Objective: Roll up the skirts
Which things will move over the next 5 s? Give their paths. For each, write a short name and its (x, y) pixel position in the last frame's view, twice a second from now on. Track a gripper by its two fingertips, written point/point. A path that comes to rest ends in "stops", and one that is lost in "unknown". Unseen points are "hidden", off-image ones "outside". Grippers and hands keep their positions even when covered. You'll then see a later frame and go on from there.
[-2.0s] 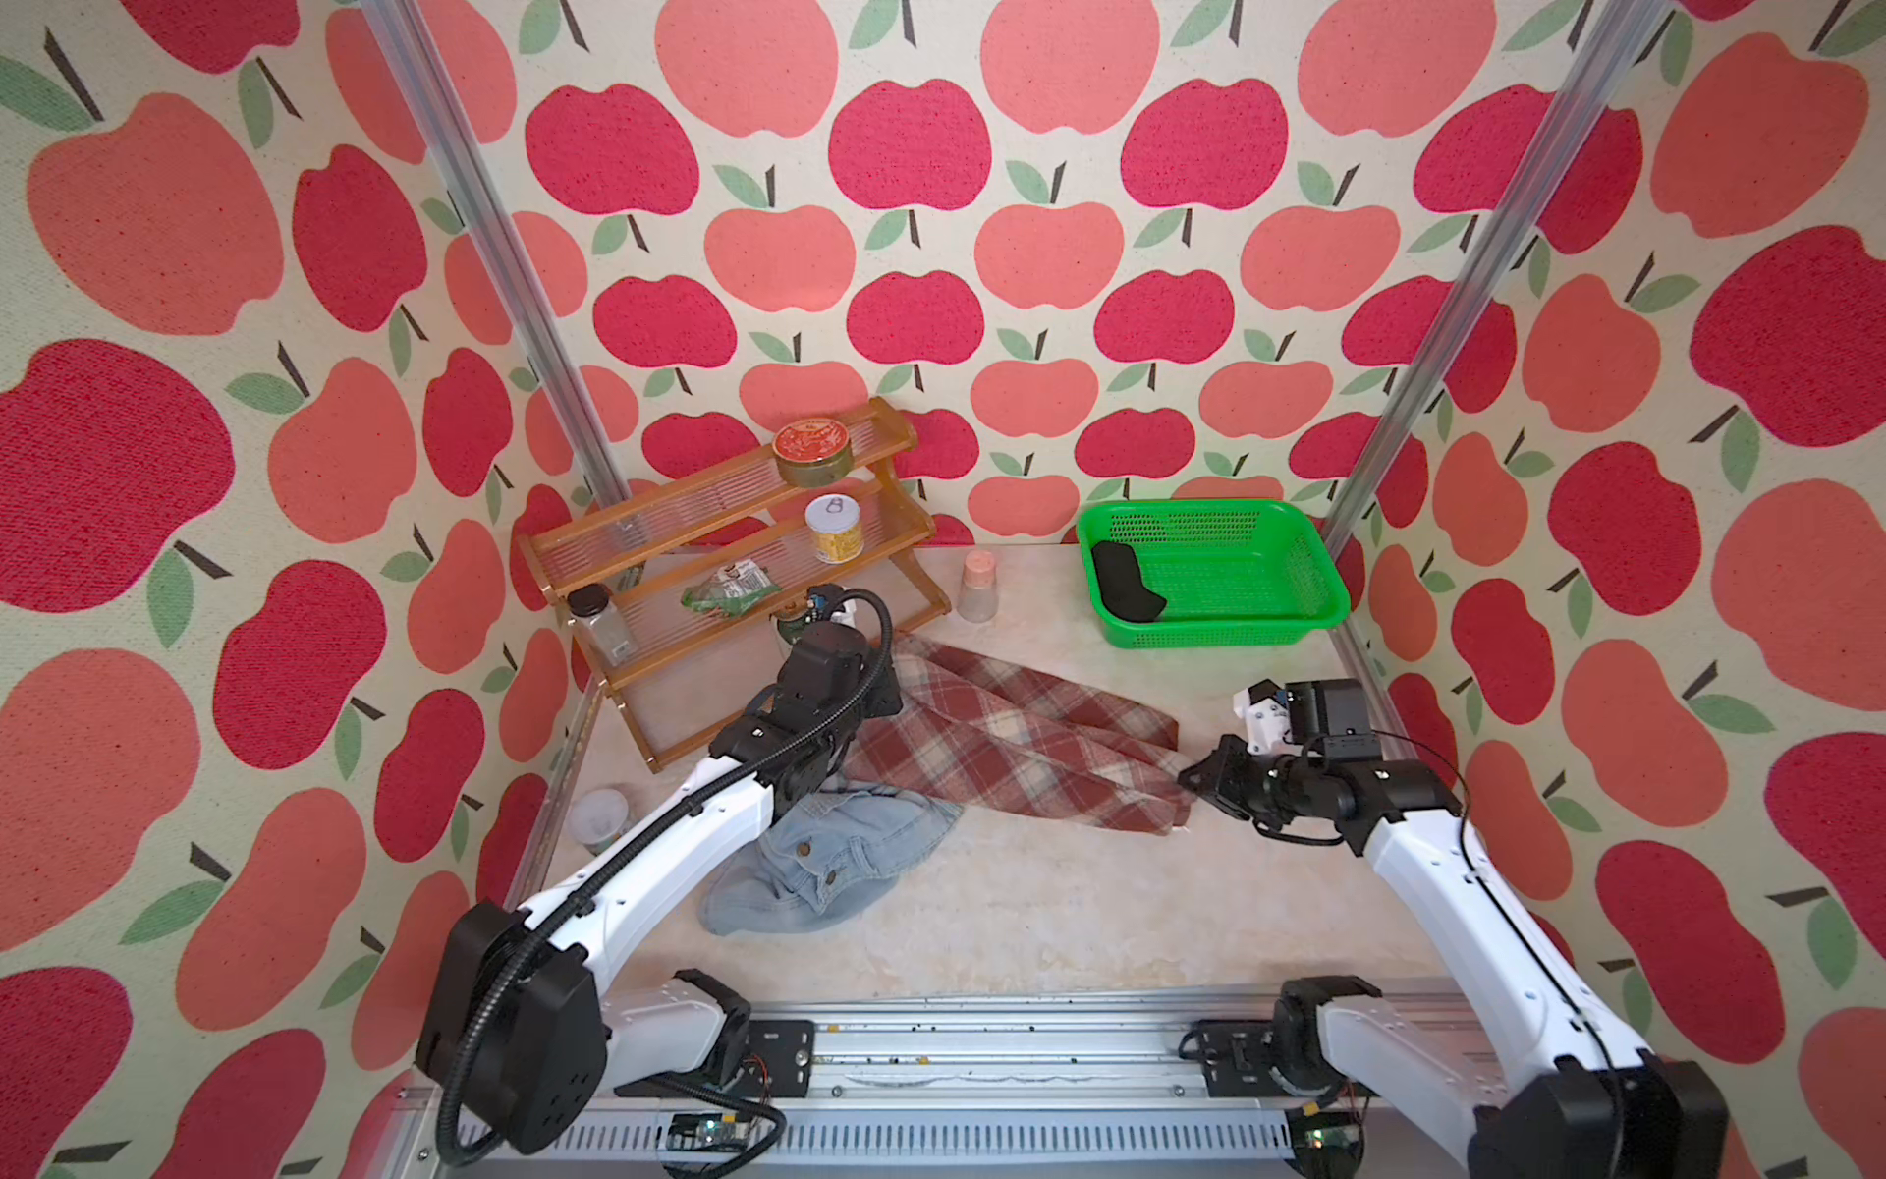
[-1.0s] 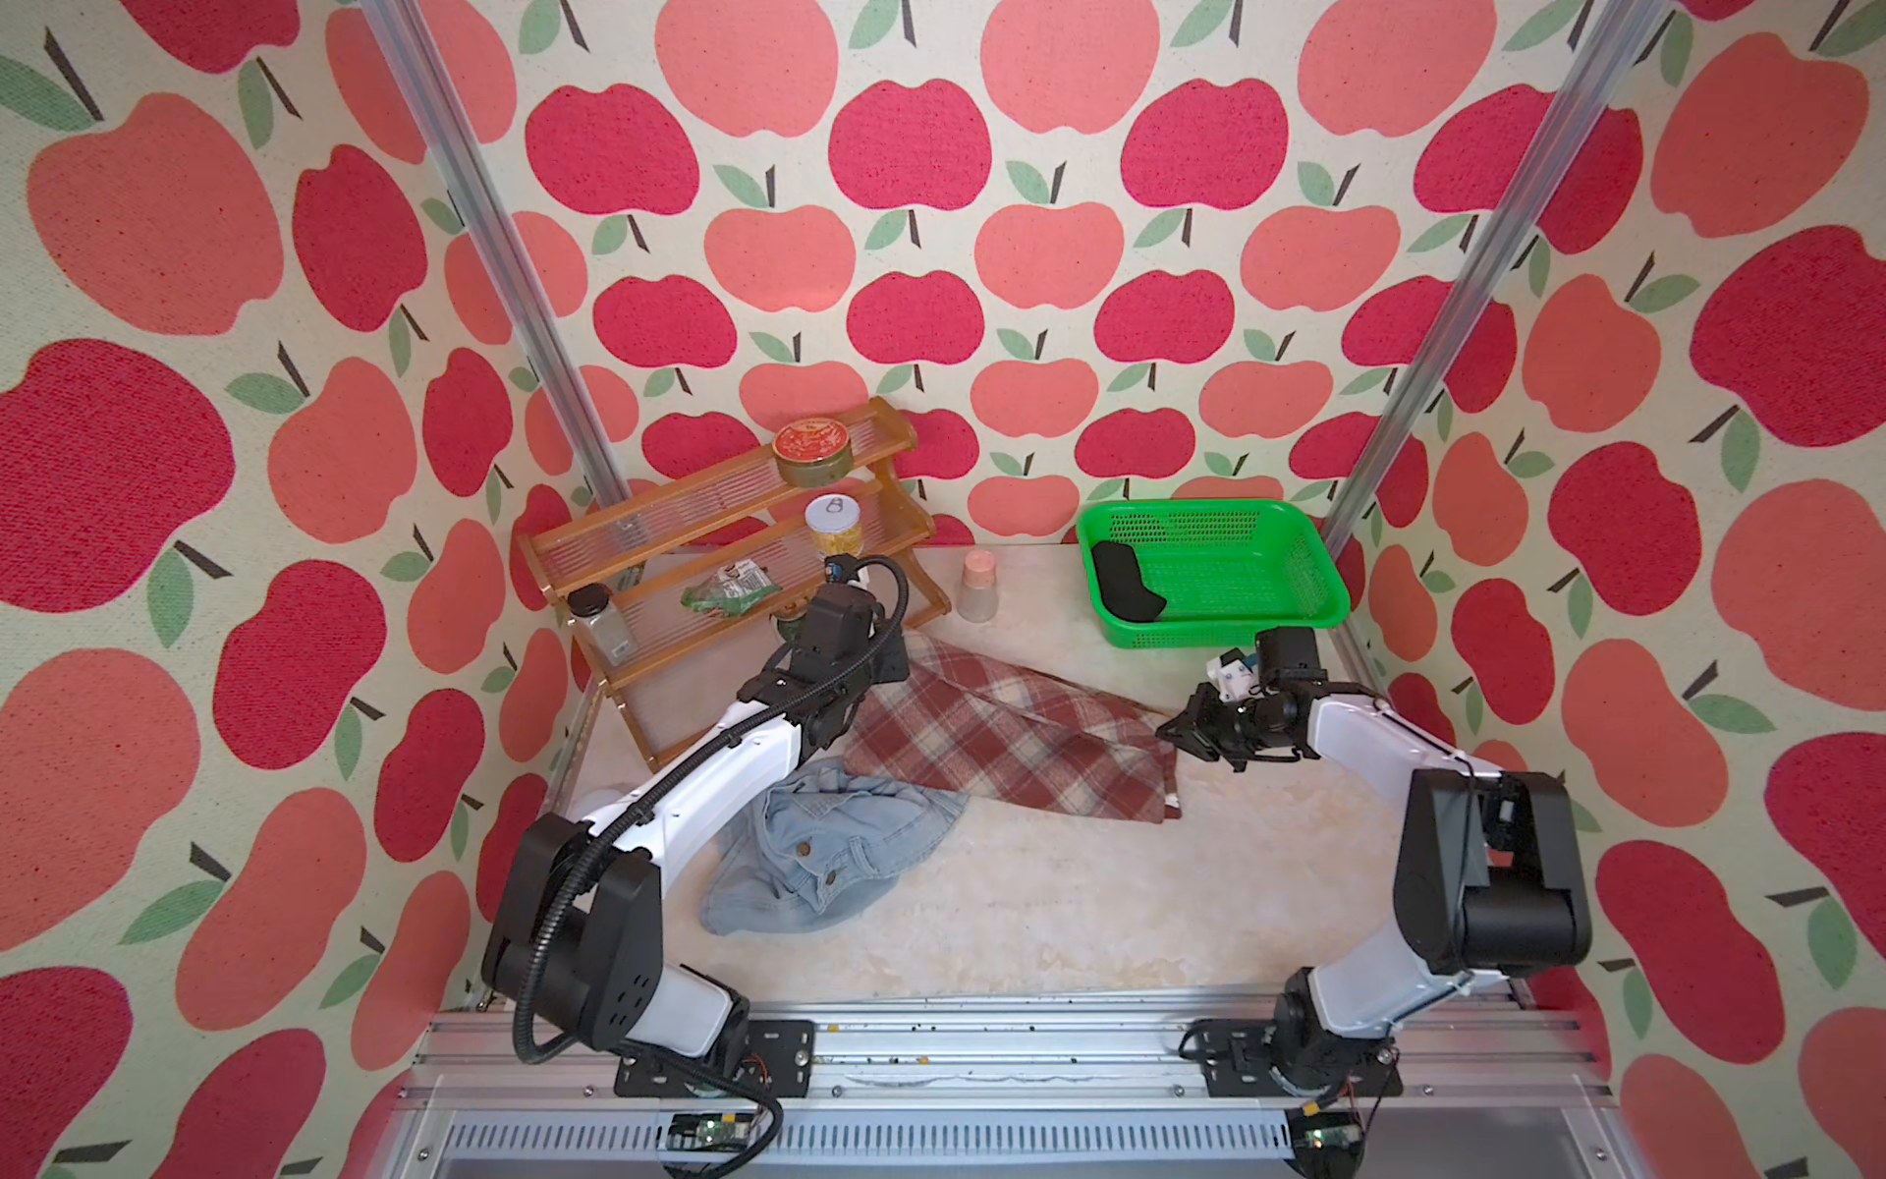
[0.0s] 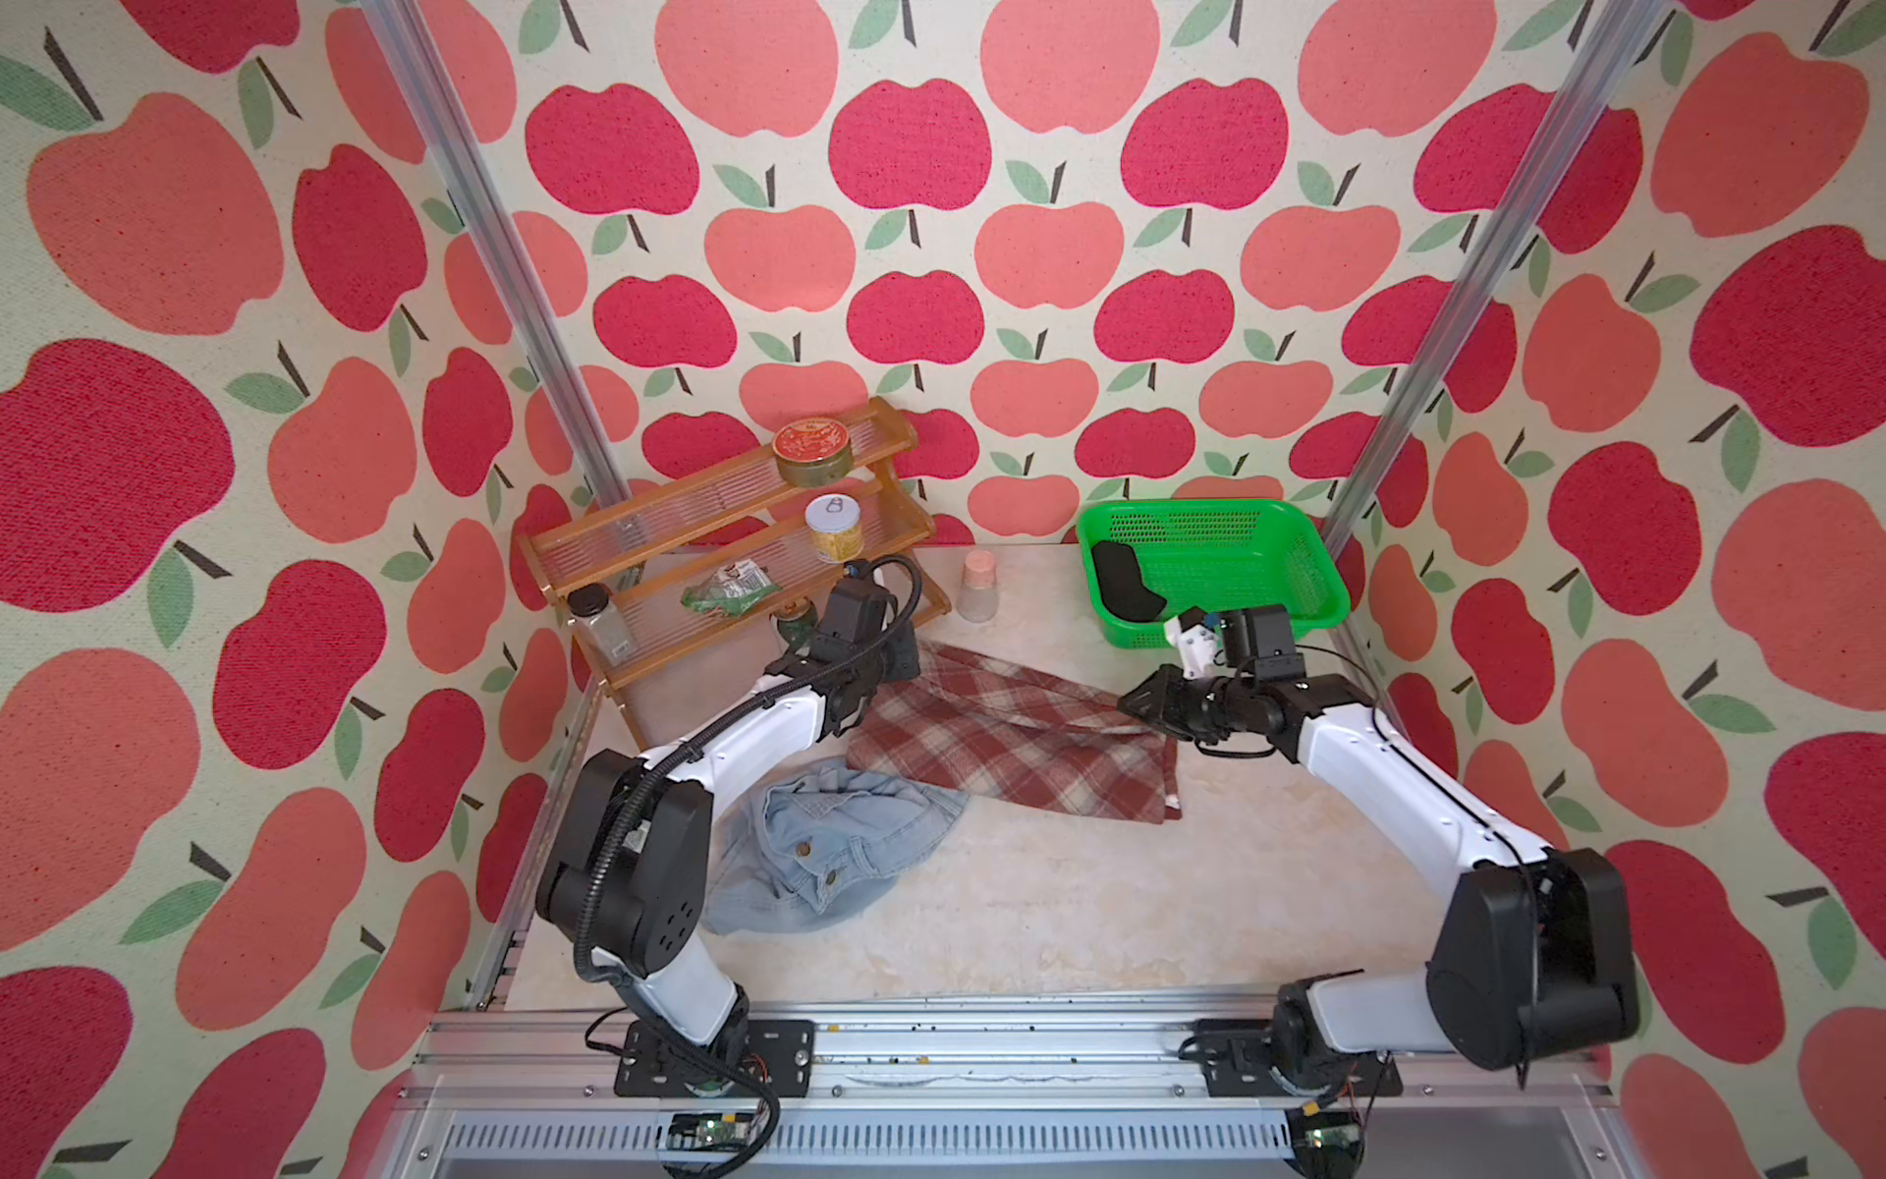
red plaid skirt: (1008, 734) (1008, 734) (1008, 734) (1008, 734) (1008, 734) (1008, 734) (1008, 734) (1008, 733) (1007, 729) (996, 719) (960, 709)
robot's left gripper: (901, 642)/(902, 642) (915, 684)/(916, 684) (926, 697)/(927, 697) (943, 656)/(943, 656) (938, 639)/(944, 639) (964, 584)/(1033, 620) (1112, 661)/(1160, 739) (1130, 779)/(1142, 853) (1140, 770)/(1149, 826) (1145, 790)/(1146, 793) (1032, 728)/(1035, 729)
robot's right gripper: (1120, 703)/(1130, 708) (1058, 731)/(1060, 732) (1034, 730)/(1034, 730) (1064, 665)/(1064, 665) (1115, 675)/(1151, 688) (1191, 690)/(1233, 721) (1240, 688)/(1263, 733) (1256, 690)/(1272, 740) (1257, 693)/(1275, 743) (1261, 696)/(1281, 746) (1226, 693)/(1247, 736)

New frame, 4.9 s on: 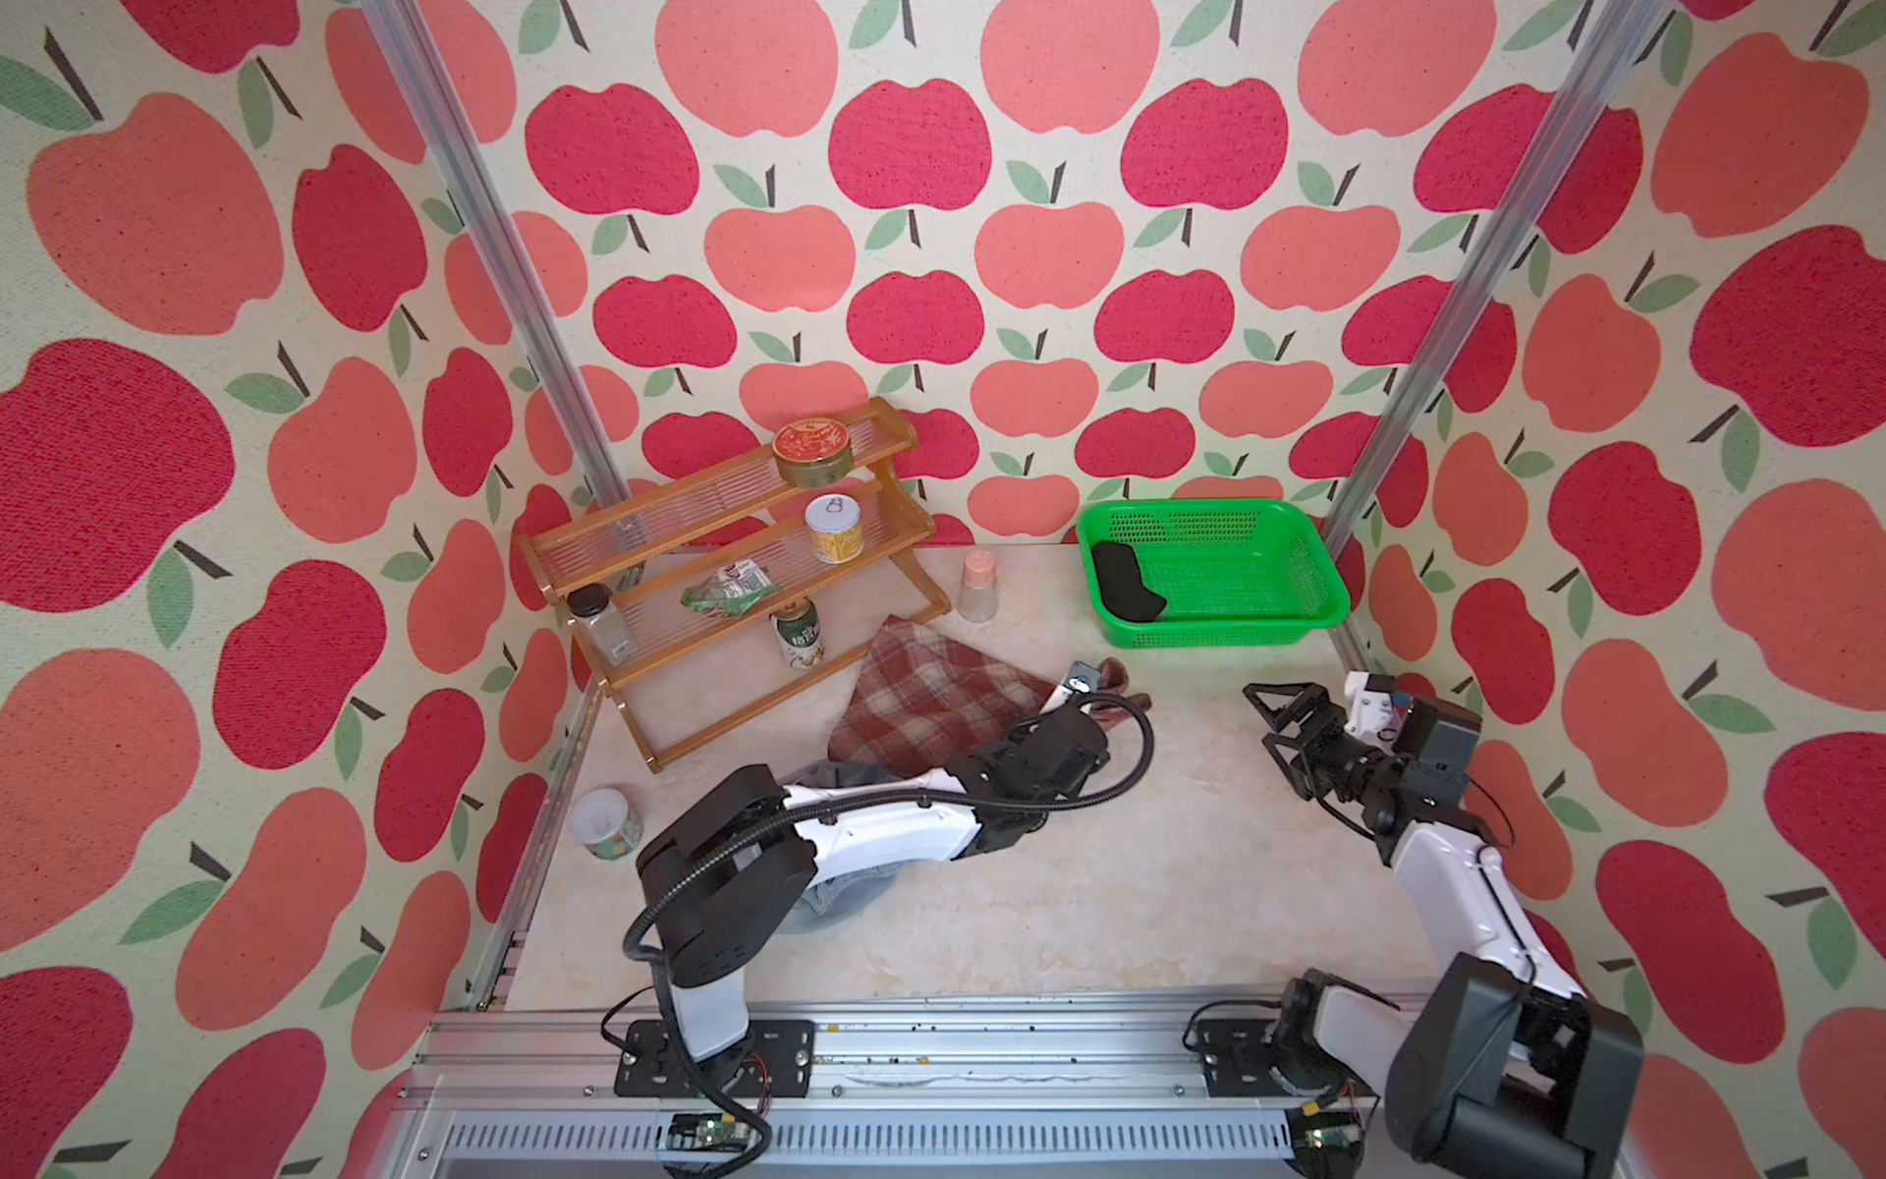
red plaid skirt: (961, 707) (956, 717) (955, 719) (954, 718) (952, 712) (988, 710) (1052, 721) (1067, 728) (1076, 731) (1079, 728) (1080, 715)
robot's left gripper: (1062, 722)/(1066, 724) (985, 777)/(989, 777) (976, 778)/(982, 778) (976, 774)/(983, 773) (971, 771)/(986, 767) (981, 739)/(1019, 753) (1092, 805)/(1118, 873) (1125, 799)/(1156, 876) (1137, 789)/(1162, 852) (1139, 812)/(1142, 821) (1132, 803)/(1137, 811)
robot's right gripper: (1249, 689)/(1267, 735) (1156, 719)/(1187, 753) (1105, 741)/(1134, 769) (1074, 725)/(1097, 745) (1052, 706)/(1066, 722) (1087, 703)/(1089, 707) (1166, 739)/(1169, 743) (1179, 750)/(1183, 754) (1185, 751)/(1189, 755) (1193, 751)/(1208, 773) (1232, 728)/(1255, 758)

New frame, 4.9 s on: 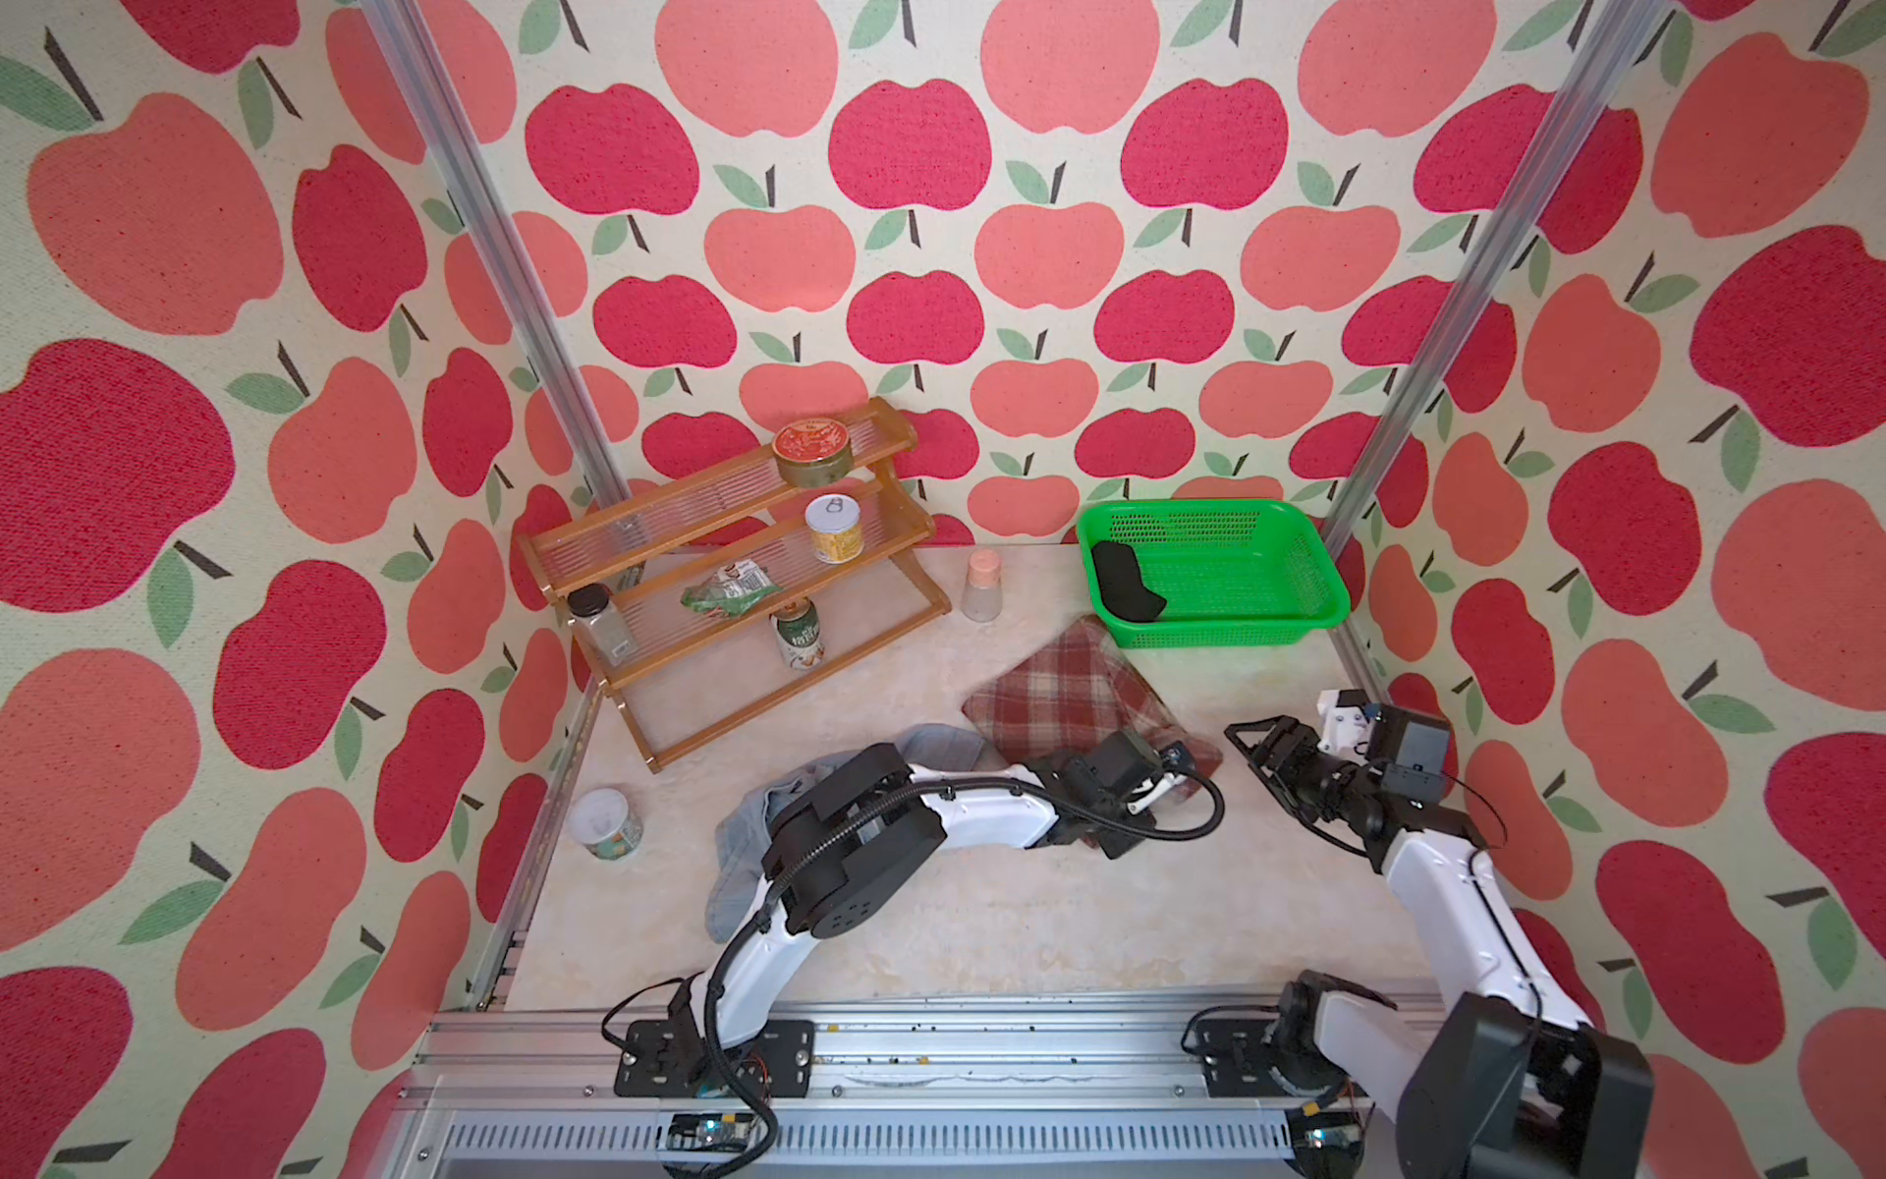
robot's left gripper: (1135, 807)/(1141, 815) (1112, 787)/(1117, 790) (1109, 782)/(1115, 782) (1103, 775)/(1108, 773) (1096, 765)/(1100, 763) (1044, 733)/(1074, 730) (1093, 736)/(1122, 803) (1103, 752)/(1118, 815) (1118, 737)/(1126, 795) (1120, 753)/(1121, 761) (1119, 759)/(1125, 770)
robot's right gripper: (1231, 729)/(1252, 759) (1185, 769)/(1209, 799) (1159, 769)/(1182, 797) (1140, 744)/(1161, 767) (1119, 721)/(1134, 739) (1123, 728)/(1127, 734) (1131, 731)/(1137, 739) (1137, 728)/(1143, 736) (1141, 728)/(1147, 736) (1150, 731)/(1157, 740) (1191, 715)/(1207, 748)

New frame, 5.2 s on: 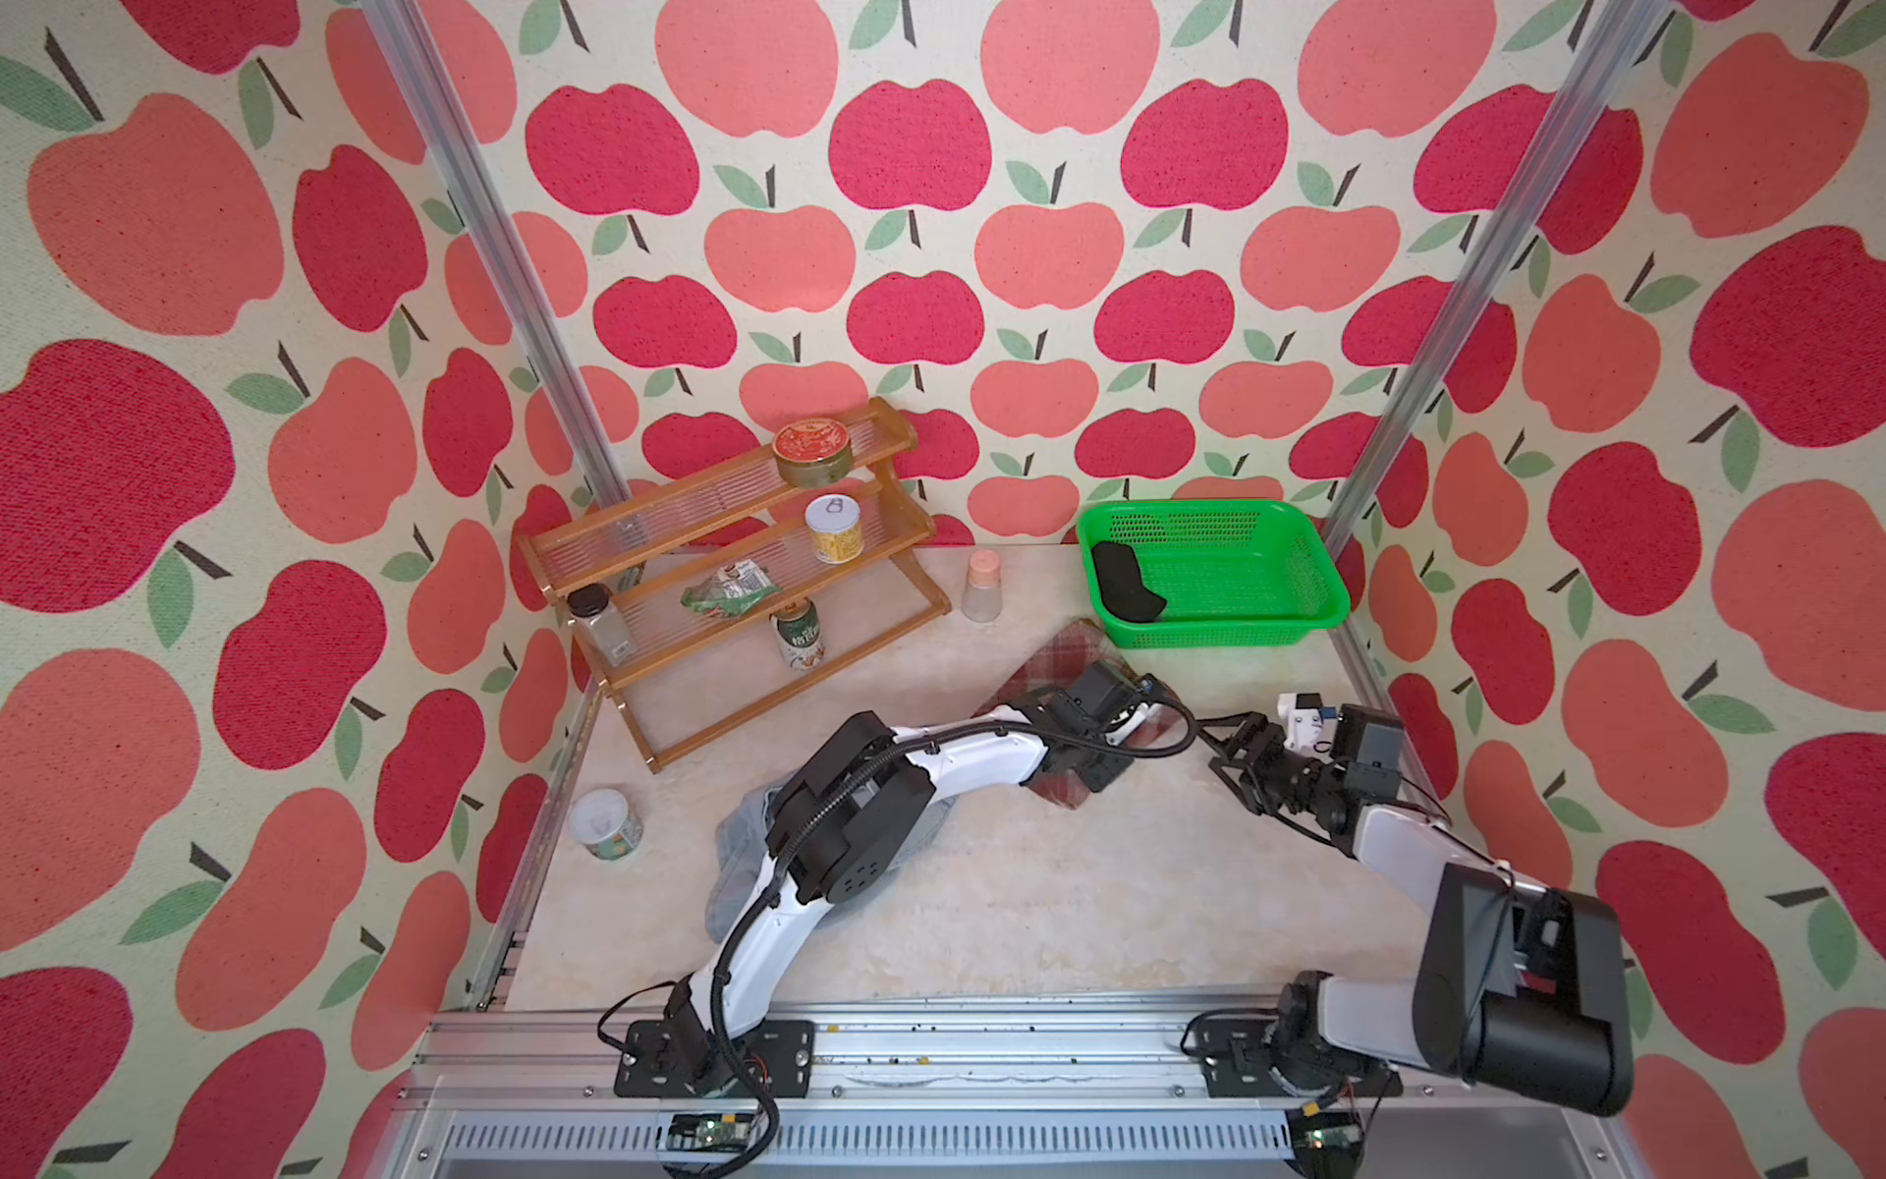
red plaid skirt: (1079, 710) (1077, 716) (1076, 724) (1070, 726) (1070, 727) (1075, 730) (1081, 734) (1102, 737) (1084, 728) (1088, 736) (1101, 746)
robot's left gripper: (1107, 747)/(1115, 756) (1098, 748)/(1105, 752) (1106, 766)/(1111, 766) (1099, 761)/(1104, 760) (1059, 739)/(1085, 742) (1118, 725)/(1143, 791) (1116, 752)/(1127, 815) (1120, 767)/(1122, 776) (1094, 742)/(1102, 752) (1108, 749)/(1117, 754) (1121, 758)/(1128, 760)
robot's right gripper: (1198, 724)/(1215, 759) (1171, 739)/(1189, 772) (1144, 726)/(1162, 757) (1126, 721)/(1134, 738) (1127, 725)/(1132, 733) (1133, 732)/(1138, 740) (1140, 731)/(1146, 740) (1154, 733)/(1162, 745) (1190, 691)/(1212, 728) (1155, 726)/(1176, 762) (1134, 723)/(1152, 756)

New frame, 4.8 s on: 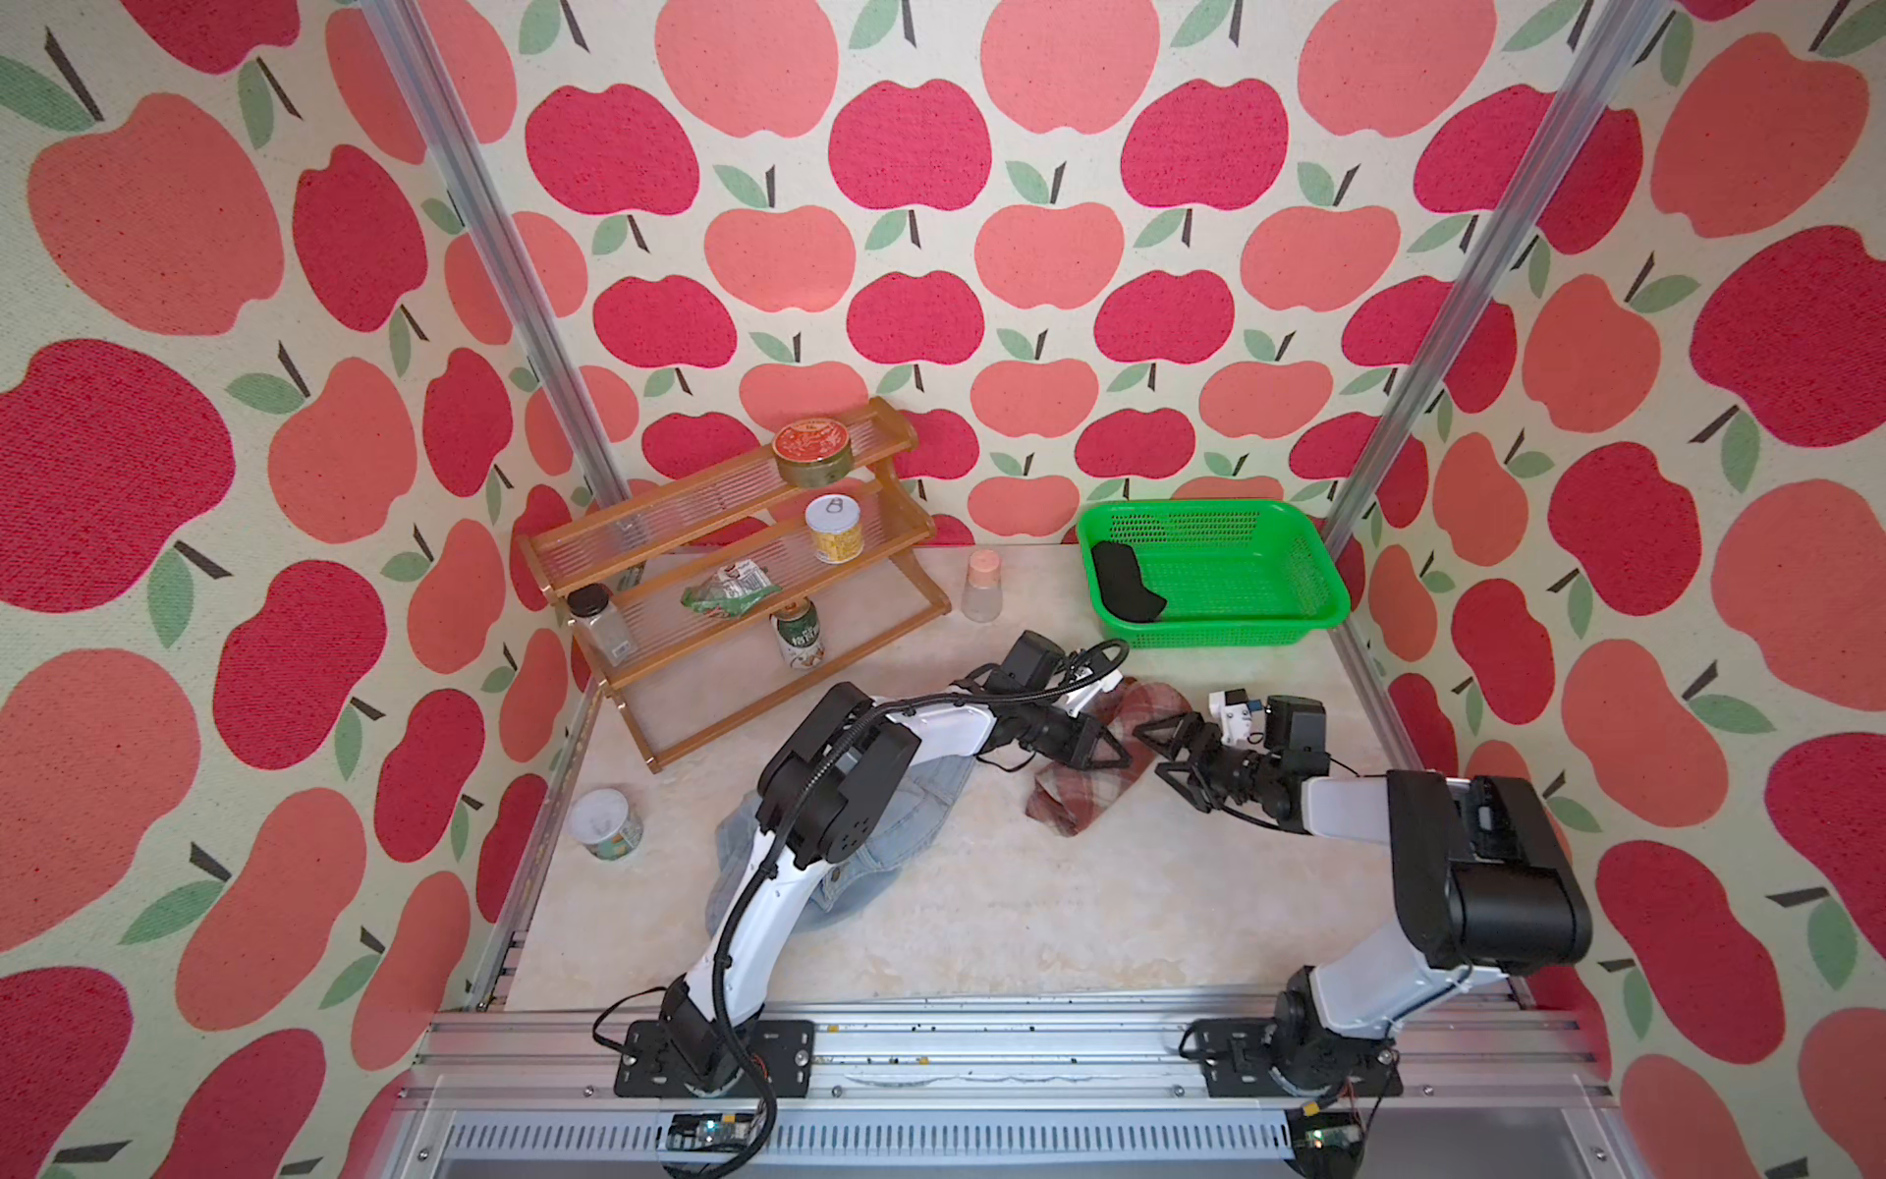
red plaid skirt: (1102, 749) (1099, 743) (1097, 743) (1105, 752) (1126, 743) (1149, 743) (1143, 734) (1139, 728) (1136, 720) (1132, 712) (1149, 575)
robot's left gripper: (1121, 761)/(1128, 763) (1117, 752)/(1124, 752) (1110, 752)/(1129, 750) (1043, 678)/(1097, 728) (1100, 745)/(1130, 812) (1108, 769)/(1117, 784) (1100, 760)/(1113, 774) (1108, 759)/(1121, 773) (1122, 763)/(1136, 778) (1089, 747)/(1135, 789) (971, 689)/(1032, 719)
robot's right gripper: (1140, 730)/(1161, 766) (1122, 716)/(1137, 745) (1117, 722)/(1121, 730) (1119, 727)/(1126, 737) (1142, 727)/(1149, 738) (1160, 725)/(1169, 738) (1155, 718)/(1179, 757) (1139, 709)/(1159, 747) (1117, 703)/(1133, 736) (1124, 716)/(1131, 727) (1124, 571)/(1137, 576)

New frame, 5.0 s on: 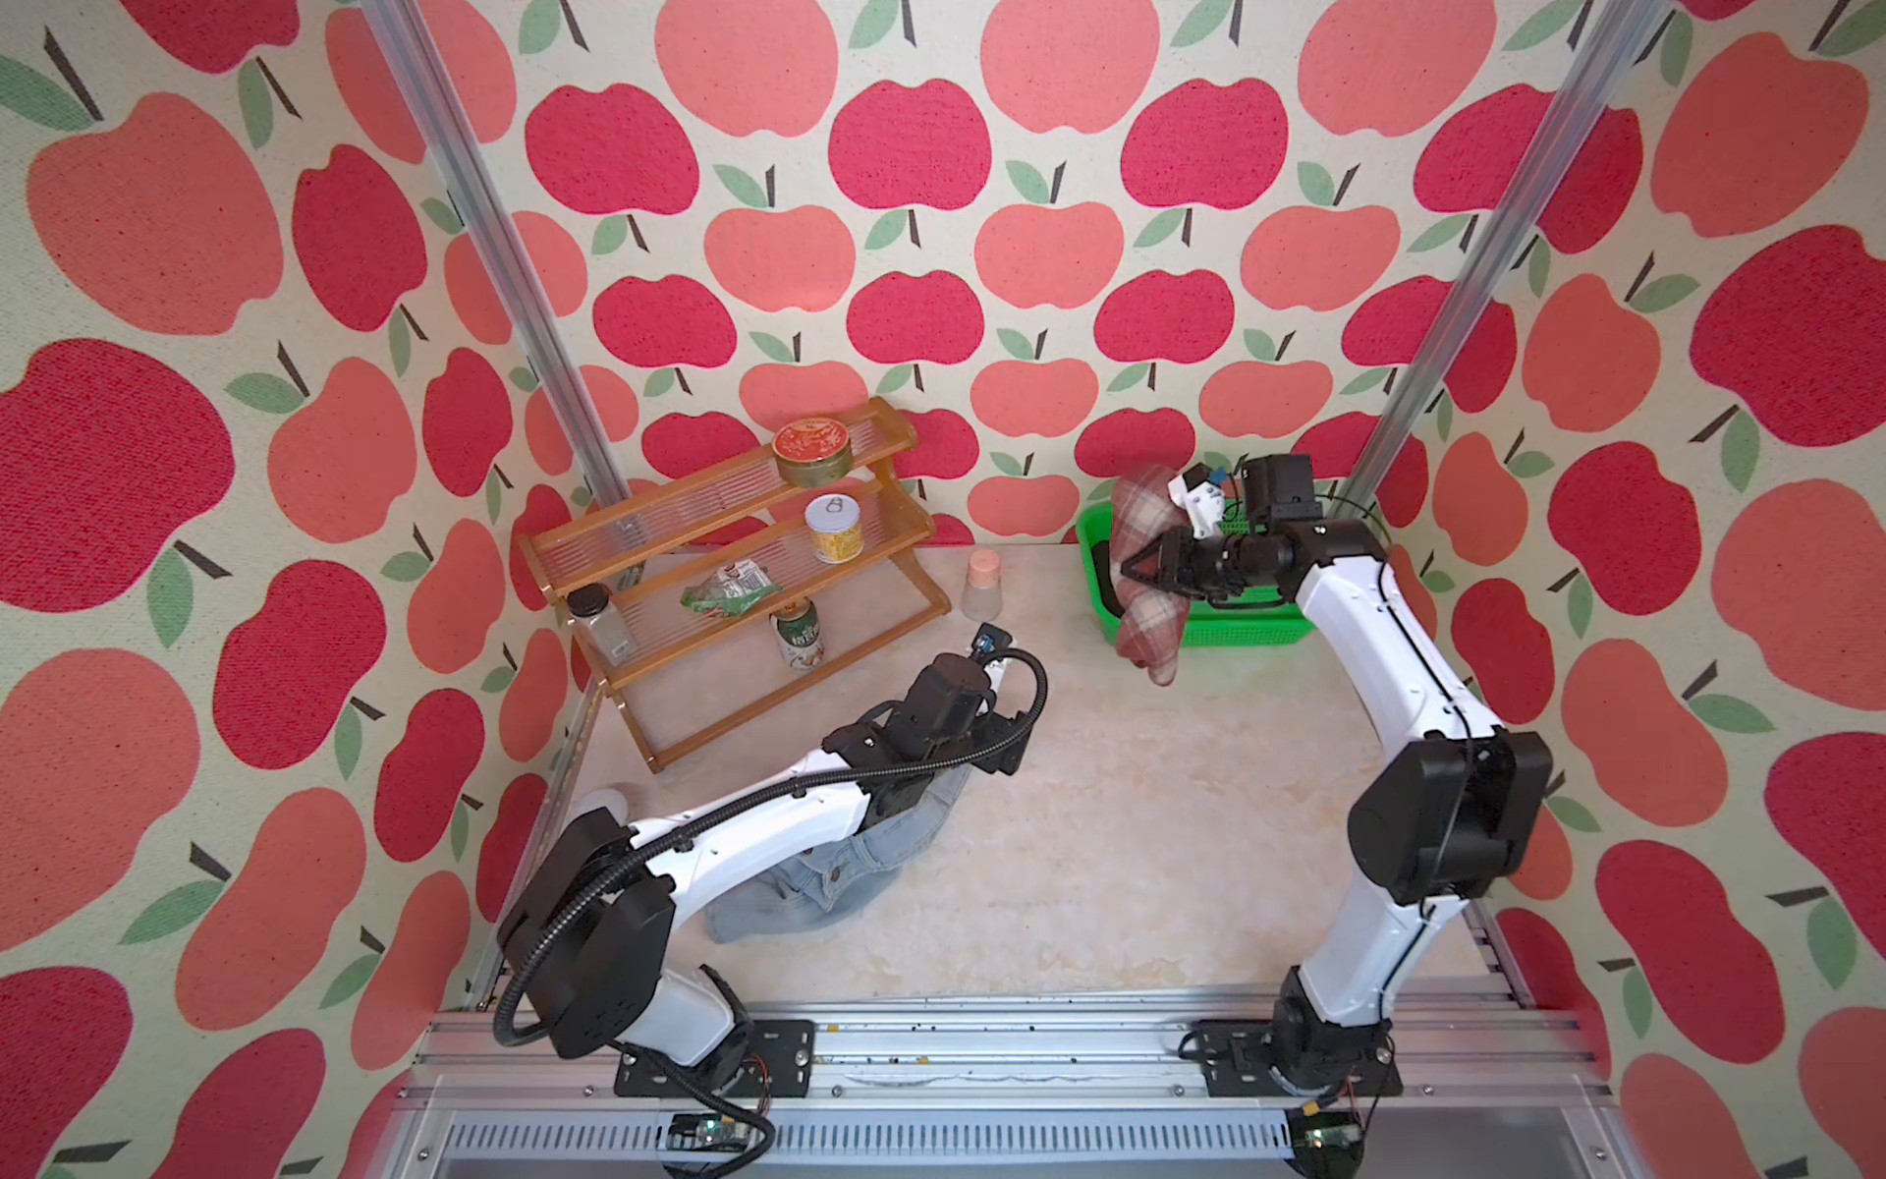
red plaid skirt: (1149, 575) (1187, 545) (1180, 550) (1168, 573) (1176, 587) stops
robot's left gripper: (971, 689)/(1032, 719) (938, 732)/(1001, 760) (930, 765)/(991, 793) (931, 769)/(991, 796) (935, 773)/(994, 800) (935, 773)/(994, 798) (941, 762)/(1001, 786) (872, 676)/(947, 690) (828, 701)/(905, 710) (825, 711)/(902, 722) (816, 717)/(893, 726)
robot's right gripper: (1124, 572)/(1137, 576) (1178, 522)/(1193, 524) (1164, 554)/(1177, 555) (1156, 589)/(1171, 587) (1172, 612)/(1188, 609) (1163, 617)/(1216, 610) (1170, 577)/(1228, 572) (1114, 607)/(1161, 605) (984, 720)/(1019, 719) (967, 736)/(995, 737) (959, 749)/(966, 749)

